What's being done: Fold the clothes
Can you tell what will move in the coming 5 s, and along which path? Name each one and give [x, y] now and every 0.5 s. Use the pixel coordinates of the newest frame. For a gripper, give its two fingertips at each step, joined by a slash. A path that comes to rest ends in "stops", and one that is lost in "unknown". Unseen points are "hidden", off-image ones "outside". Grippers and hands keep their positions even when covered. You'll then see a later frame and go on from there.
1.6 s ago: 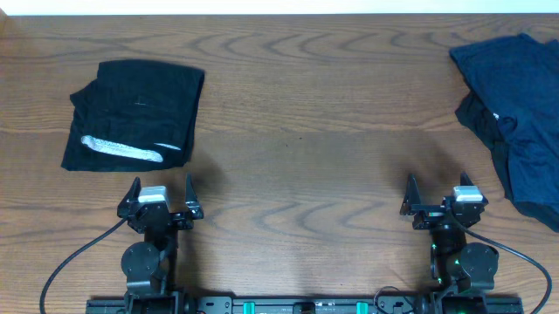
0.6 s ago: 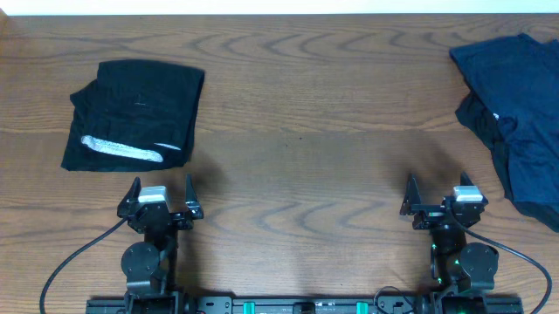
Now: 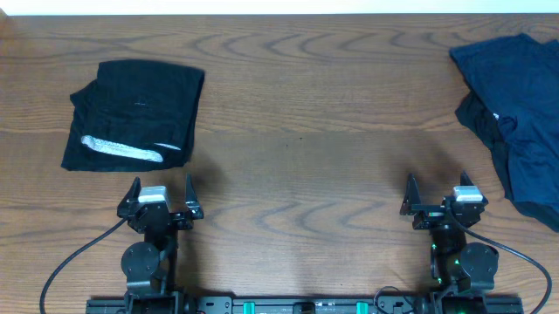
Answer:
robot's right gripper: [411, 175]/[460, 174] [411, 175]/[460, 174] [411, 175]/[460, 174] [412, 174]/[461, 174] [419, 172]/[468, 174] [460, 130]/[522, 134] [471, 30]/[536, 29] [473, 46]/[523, 38] [454, 70]/[492, 53] [452, 69]/[470, 59] [454, 69]/[473, 59]

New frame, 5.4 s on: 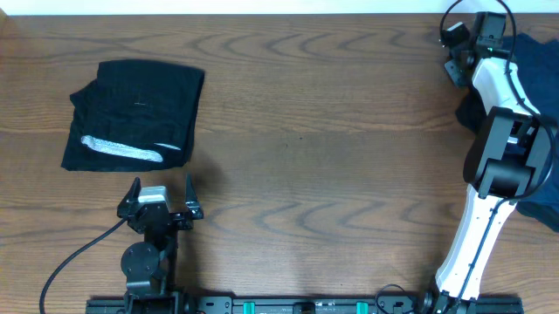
navy blue shorts: [529, 113] [529, 113] [532, 110] [533, 103] [488, 113] [385, 149] [348, 154] [348, 154] [348, 154] [348, 151] [351, 138]
robot's right gripper: [461, 69]/[475, 62] [467, 67]/[472, 64] [482, 49]/[483, 49] [525, 16]/[526, 15] [441, 21]/[441, 21] [283, 110]/[284, 110] [238, 141]/[259, 127] [370, 98]/[370, 98] [411, 149]/[411, 149] [424, 158]/[424, 158] [430, 116]/[430, 116]

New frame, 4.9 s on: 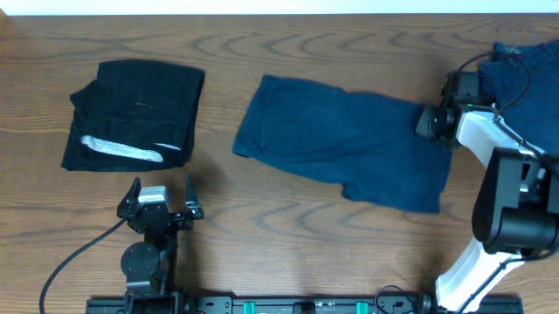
navy blue shorts: [349, 140] [355, 131] stops
robot's left gripper: [139, 181]/[186, 175] [139, 181]/[186, 175] [139, 181]/[186, 175] [139, 181]/[186, 175] [153, 175]/[199, 176] [145, 120]/[197, 127] [205, 62]/[246, 75] [243, 86]/[274, 100] [248, 68]/[279, 83] [250, 70]/[280, 84] [252, 82]/[279, 95]
robot's right gripper: [429, 129]/[429, 129] [431, 103]/[431, 103] [443, 82]/[455, 84] [437, 88]/[456, 92] [424, 96]/[456, 101] [422, 95]/[455, 101] stops

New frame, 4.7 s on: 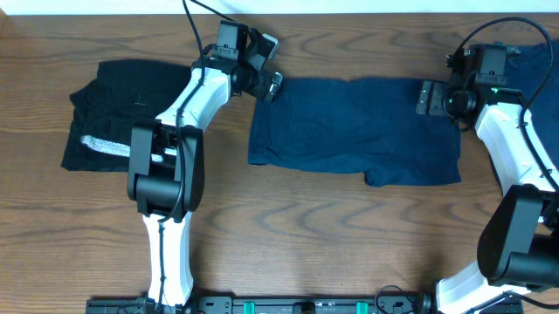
navy blue shorts: [356, 129] [356, 129] [356, 128] [353, 126] [351, 124] [351, 124] [351, 124] [352, 124] [353, 123] [347, 126] [341, 129]
robot's left gripper: [251, 72]/[280, 86] [252, 83]/[279, 95] [265, 88]/[273, 92] [267, 73]/[267, 74] [266, 76]/[266, 76] [265, 76]/[266, 76] [265, 76]/[266, 77] [265, 76]/[266, 77] [265, 76]/[265, 76] [245, 92]/[246, 92] [248, 129]/[248, 129]
robot's right gripper: [419, 97]/[457, 103] [419, 98]/[457, 103] [419, 98]/[457, 104] [417, 99]/[458, 105] [437, 81]/[470, 82] [433, 87]/[464, 87] [432, 80]/[457, 84] [436, 79]/[438, 80] [442, 77]/[442, 77] [435, 110]/[435, 110] [413, 140]/[413, 140]

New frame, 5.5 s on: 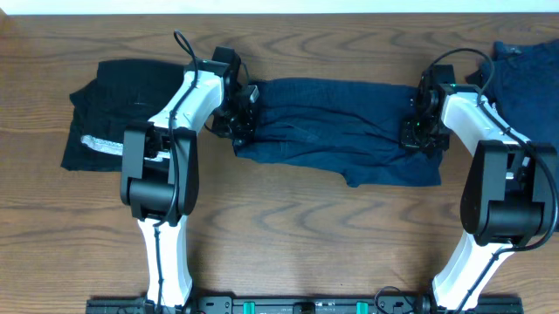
navy blue shorts: [341, 129] [342, 101] [343, 85] [343, 92] [334, 113] [321, 135] [321, 135] [321, 137] [318, 143] stops
robot's left gripper: [250, 139]/[251, 139] [256, 107]/[257, 107] [258, 92]/[259, 92] [244, 69]/[245, 69] [217, 140]/[218, 140] [184, 165]/[216, 167] [210, 124]/[216, 124] [222, 173]/[223, 173] [216, 205]/[217, 205] [213, 147]/[214, 147] [211, 126]/[212, 126]
robot's right gripper: [411, 148]/[411, 148] [411, 109]/[411, 109] [411, 97]/[411, 97] [429, 93]/[429, 93] [415, 169]/[415, 169] [405, 159]/[429, 165] [407, 150]/[431, 156] [407, 148]/[431, 154] [404, 153]/[429, 160] [411, 147]/[436, 155] [415, 157]/[434, 173]

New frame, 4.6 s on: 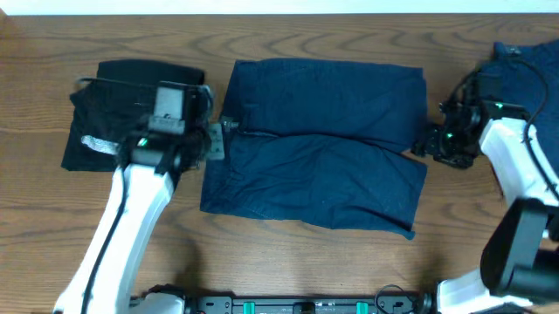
navy blue shorts: [318, 144] [323, 142] [327, 140] [332, 138] [341, 136] [341, 136] [341, 136] [342, 137] [343, 137] [342, 138] [335, 141]
robot's left gripper: [211, 136]/[212, 136] [212, 127]/[213, 127] [212, 127]/[213, 127] [212, 127]/[213, 127] [212, 119]/[214, 119] [241, 132]/[242, 132] [240, 138]/[257, 135] [252, 143]/[268, 140] [260, 151]/[271, 149] [269, 154]/[270, 154] [254, 156]/[255, 156]
robot's right gripper: [414, 150]/[437, 159] [415, 157]/[432, 173] [420, 165]/[421, 166] [438, 146]/[438, 146] [445, 117]/[456, 123] [425, 141]/[425, 141] [429, 143]/[431, 144] [428, 145]/[431, 146] [427, 144]/[433, 147] [419, 149]/[435, 154] [435, 138]/[448, 145]

